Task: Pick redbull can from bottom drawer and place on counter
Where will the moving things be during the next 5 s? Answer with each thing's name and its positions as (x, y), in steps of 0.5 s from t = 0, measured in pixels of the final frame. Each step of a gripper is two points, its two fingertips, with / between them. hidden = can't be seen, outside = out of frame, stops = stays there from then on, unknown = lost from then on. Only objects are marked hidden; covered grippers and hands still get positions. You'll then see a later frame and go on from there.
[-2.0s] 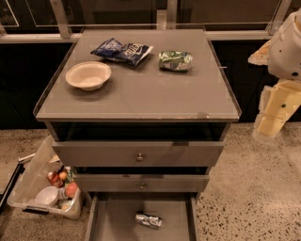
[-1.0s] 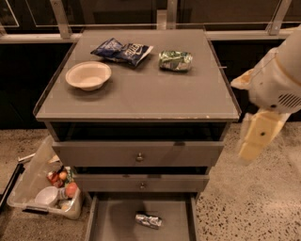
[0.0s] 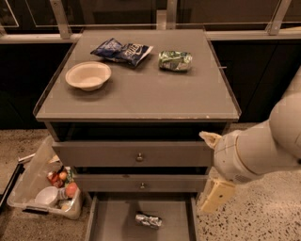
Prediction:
robot gripper: (200, 134)/(203, 211) (200, 131)/(199, 208) (193, 140)/(188, 212) (185, 153)/(179, 218) (180, 163)/(174, 223) (176, 173)/(170, 229) (172, 177)/(167, 233) (169, 183)/(165, 235) (169, 190)/(163, 238) (168, 195)/(162, 239) (166, 197)/(159, 239)

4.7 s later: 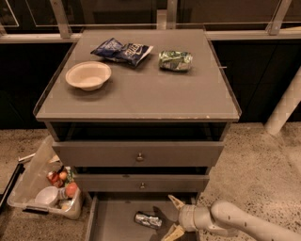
robot gripper: (168, 195)/(162, 239) (164, 198)/(157, 239) (160, 201)/(153, 239) (157, 204)/(150, 239) (156, 205)/(150, 239) (154, 208)/(148, 237) (153, 212)/(147, 234) (151, 215)/(146, 230) (150, 216)/(147, 229) (149, 216)/(147, 230) (151, 215)/(150, 228)

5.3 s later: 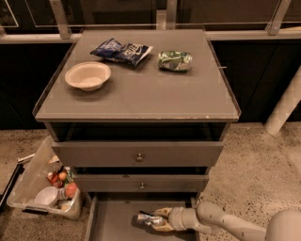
silver and blue Red Bull can: (152, 220) (160, 213) (166, 209) (169, 208) (171, 210) (174, 213) (177, 207) (181, 194) (185, 186) (189, 169) (194, 145)
robot gripper: (154, 213)/(152, 227) (163, 206)/(161, 221) (168, 201)/(167, 216) (171, 200)/(170, 215) (173, 202)/(173, 219) (176, 204)/(175, 224) (179, 196)/(179, 218) (182, 183)/(183, 205) (186, 175)/(188, 197) (190, 158)/(191, 181) (195, 132)/(196, 156)

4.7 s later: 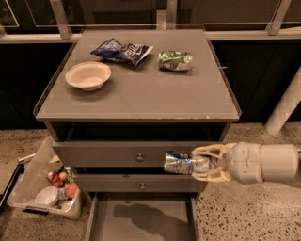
silver and blue Red Bull can: (191, 164) (196, 135) (198, 117) (200, 105) (202, 92) (196, 86) (190, 80) (183, 77) (177, 81) stops
robot gripper: (191, 153)/(192, 176) (197, 122)/(198, 146) (200, 104)/(200, 128) (202, 92)/(202, 115) (204, 80)/(204, 103) (199, 76)/(197, 95) (194, 71)/(190, 88) (188, 69)/(184, 84) (182, 72)/(178, 88) stops

